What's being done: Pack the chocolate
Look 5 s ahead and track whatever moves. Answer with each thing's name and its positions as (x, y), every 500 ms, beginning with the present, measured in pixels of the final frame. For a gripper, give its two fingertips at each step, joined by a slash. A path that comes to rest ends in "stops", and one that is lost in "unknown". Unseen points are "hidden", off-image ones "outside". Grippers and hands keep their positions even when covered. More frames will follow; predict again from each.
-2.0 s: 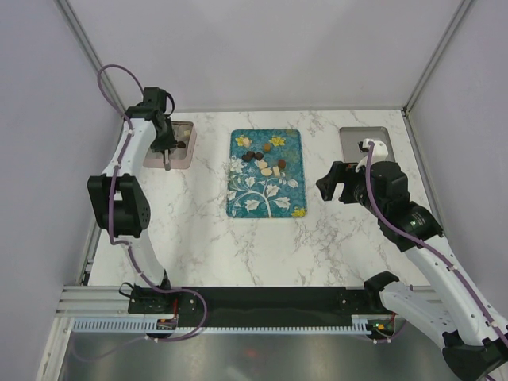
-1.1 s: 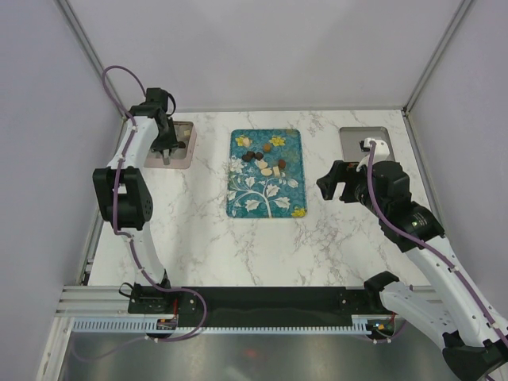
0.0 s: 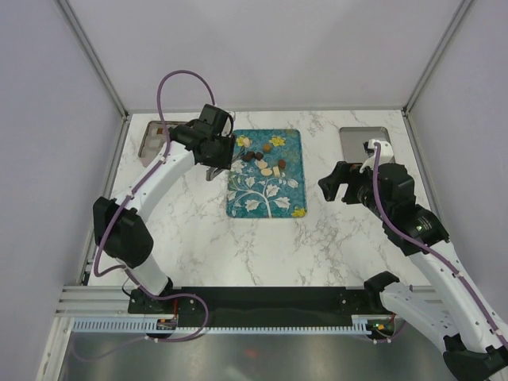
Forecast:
metal tongs: (225, 164) (231, 169) (233, 175) (233, 175) (228, 165) (189, 146) (158, 150) (154, 155) (155, 158) (155, 155) (160, 152)
robot's left gripper: (218, 164)/(229, 166) (224, 172)/(236, 175) (226, 174)/(238, 176) (229, 175)/(237, 177) (226, 166)/(232, 167) (175, 144)/(181, 143) (151, 151)/(157, 150) (152, 157)/(158, 156) (152, 158)/(158, 156) (152, 156)/(160, 154) (150, 152)/(160, 149)

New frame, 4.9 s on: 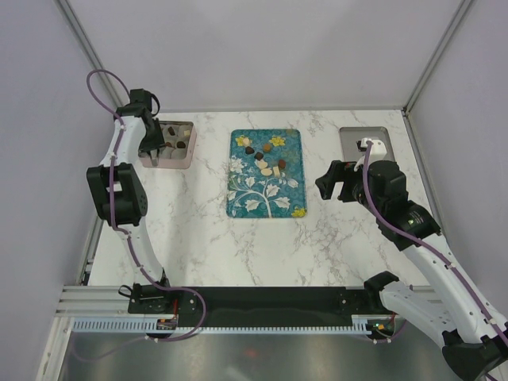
metal tongs: (155, 152) (191, 147) (230, 165) (247, 180) (248, 185) (246, 184) (220, 169) (176, 152) (173, 158) (173, 164) (173, 165)
square white chocolate: (267, 171) (267, 171) (267, 171) (267, 171) (267, 171) (264, 169) (260, 163) hidden hidden hidden hidden
robot's left gripper: (150, 154)/(160, 152) (173, 142)/(184, 141) (234, 174)/(245, 177) (238, 182)/(249, 186) (243, 185)/(252, 189) (241, 187)/(248, 190) (222, 165)/(230, 167) (171, 153)/(178, 152) (169, 159)/(176, 158) (170, 165)/(177, 164) (170, 166)/(178, 165)

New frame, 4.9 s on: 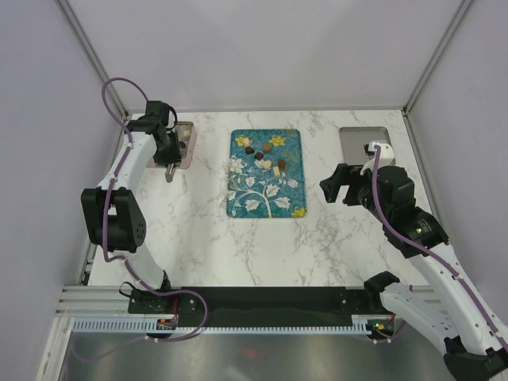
metal tongs: (173, 166) (173, 161) (178, 149) (244, 164) (264, 178) (265, 188) (262, 187) (234, 174) (176, 152) (167, 158) (165, 164)
robot's left gripper: (170, 166)/(178, 165) (169, 166)/(179, 165) (174, 152)/(185, 150) (241, 164)/(252, 167) (260, 187)/(271, 191) (260, 191)/(270, 194) (258, 192)/(264, 194) (236, 174)/(243, 175) (176, 155)/(182, 154) (164, 161)/(170, 159) (163, 165)/(169, 164)

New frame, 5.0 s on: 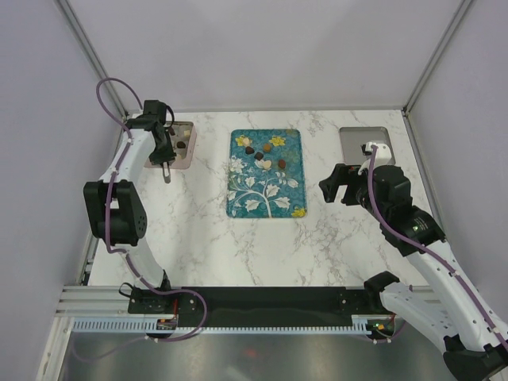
metal tongs: (165, 164) (166, 167) (165, 164) (188, 156) (234, 162) (251, 173) (254, 179) (252, 179) (229, 166) (166, 149) (150, 154)
rounded white chocolate: (267, 164) (267, 164) (267, 164) (267, 164) (267, 164) (267, 164) (267, 164) (265, 164) (240, 149) hidden hidden
robot's left gripper: (163, 165)/(169, 164) (163, 168)/(170, 166) (161, 169)/(171, 166) (164, 156)/(175, 153) (226, 162)/(238, 164) (245, 176)/(257, 179) (246, 180)/(257, 184) (248, 180)/(256, 183) (236, 172)/(244, 174) (164, 153)/(171, 151) (146, 158)/(154, 156)

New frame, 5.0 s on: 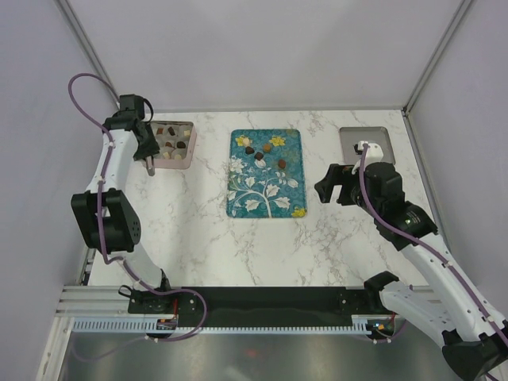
metal tongs: (149, 154) (150, 162) (151, 163) (151, 164) (151, 164) (151, 147) (181, 165) (198, 189) (197, 204) (199, 214) (200, 220)
robot's left gripper: (146, 159)/(154, 156) (147, 164)/(154, 162) (147, 165)/(155, 163) (145, 166)/(155, 163) (145, 166)/(155, 163) (145, 151)/(157, 147) (177, 170)/(190, 167) (191, 193)/(203, 191) (190, 209)/(205, 206) (191, 221)/(208, 218) (192, 225)/(210, 221)

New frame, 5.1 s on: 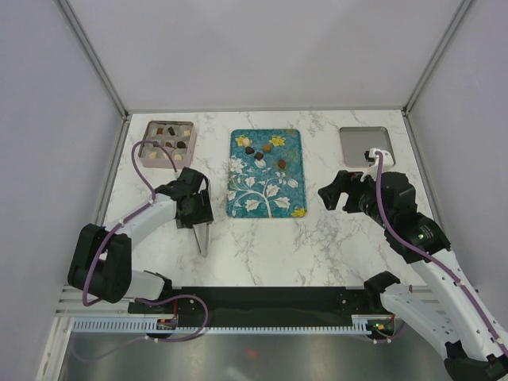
square metal tin lid: (366, 147) (366, 147) (366, 147) (366, 147) (367, 148) (354, 149) (330, 151) (303, 159) (276, 168) (273, 165) (271, 170)
robot's left gripper: (192, 225)/(210, 221) (191, 229)/(215, 223) (196, 186)/(220, 183) (205, 212)/(227, 213) (210, 212)/(230, 216) (208, 210)/(228, 214) (215, 198)/(235, 199) (239, 158)/(254, 154) (245, 161)/(256, 157) (251, 165)/(252, 164) (250, 165)/(251, 164)
robot's right gripper: (320, 190)/(345, 189) (318, 190)/(343, 190) (319, 159)/(343, 161) (343, 151)/(352, 152) (343, 155)/(348, 156) (343, 167)/(343, 167) (316, 164)/(316, 164) (276, 187)/(276, 187) (259, 196)/(259, 196) (251, 197)/(255, 194) (241, 207)/(251, 196)

